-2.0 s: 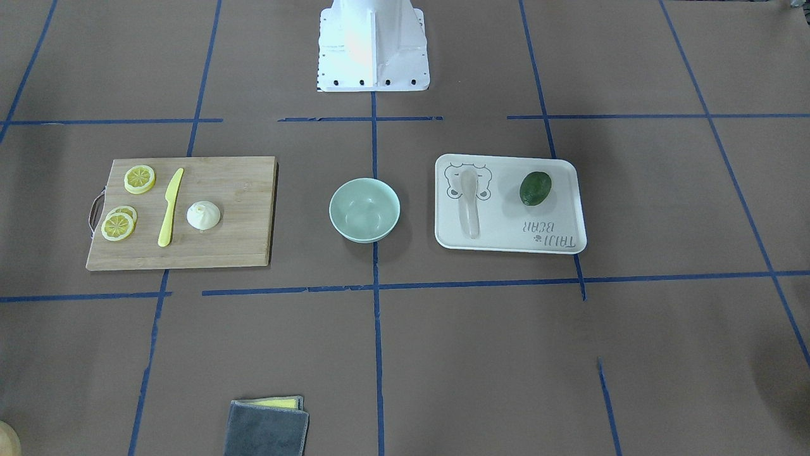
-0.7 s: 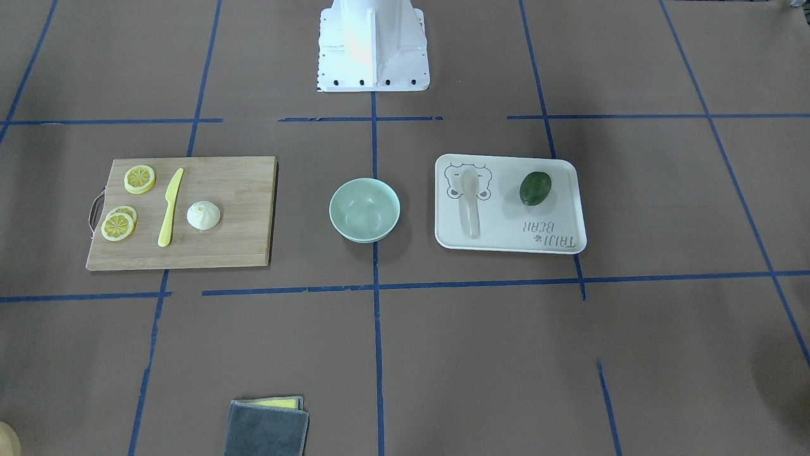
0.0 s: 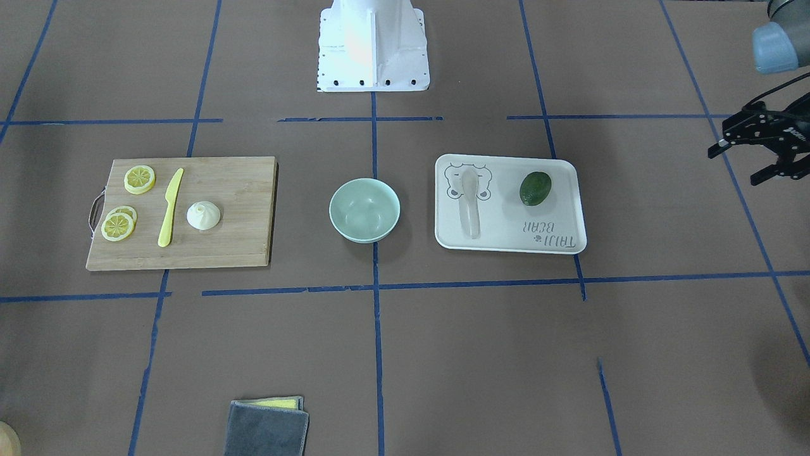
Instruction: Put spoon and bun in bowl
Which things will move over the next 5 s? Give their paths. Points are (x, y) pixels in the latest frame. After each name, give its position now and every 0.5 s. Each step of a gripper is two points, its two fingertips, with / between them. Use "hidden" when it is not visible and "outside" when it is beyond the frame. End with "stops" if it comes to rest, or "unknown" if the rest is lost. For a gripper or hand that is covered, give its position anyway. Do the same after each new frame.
white spoon: (470, 200) (470, 200) (470, 200) (470, 200) (470, 200) (470, 200) (462, 198) (448, 195) (409, 208) (368, 222) (358, 225)
robot's left gripper: (750, 181)/(710, 156) (596, 201)/(556, 183) (512, 201)/(470, 193) (498, 210)/(457, 206) (495, 215)/(458, 212) (484, 217)/(466, 215) (475, 215)/(467, 215) (455, 207)/(447, 206) (381, 211)/(372, 210) (364, 222)/(344, 217) (406, 223)/(367, 212)
robot's right gripper: outside outside outside outside outside outside outside outside outside outside (54, 176)/(11, 192)

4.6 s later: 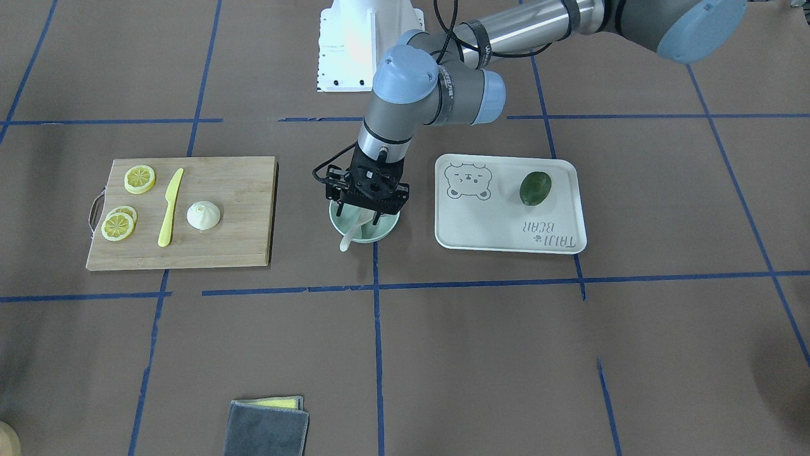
white bun: (202, 215) (202, 215) (202, 215) (202, 215) (203, 215) (203, 215) (217, 214) (264, 210) (311, 212) (359, 224) (379, 218)
robot's left gripper: (367, 222)/(346, 217) (428, 223)/(389, 211) (491, 222)/(450, 207) (497, 221)/(454, 205) (498, 221)/(455, 205) (498, 221)/(455, 205) (498, 221)/(455, 205) (512, 215)/(469, 200) (546, 211)/(502, 195) stops
robot's right gripper: outside (93, 187)/(49, 200) (202, 209)/(156, 217) (222, 212)/(178, 216) (223, 212)/(182, 215) (220, 214)/(184, 216) (206, 213)/(200, 214) (237, 204)/(231, 204) (323, 205)/(319, 204) (358, 221)/(352, 220) (378, 212)/(346, 209)

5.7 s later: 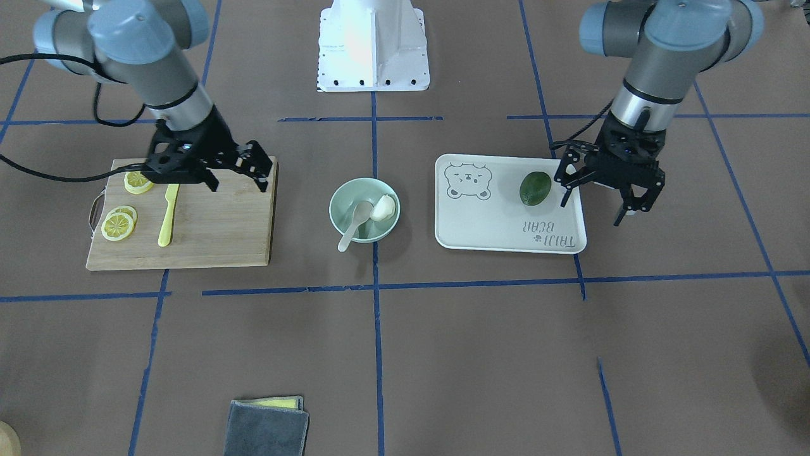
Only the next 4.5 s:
robot's left gripper: (613, 223)/(565, 206) (760, 222)/(703, 198) outside outside outside outside outside outside outside outside
robot's right gripper: (266, 190)/(221, 190) (101, 183)/(49, 189) outside outside outside outside outside outside outside outside

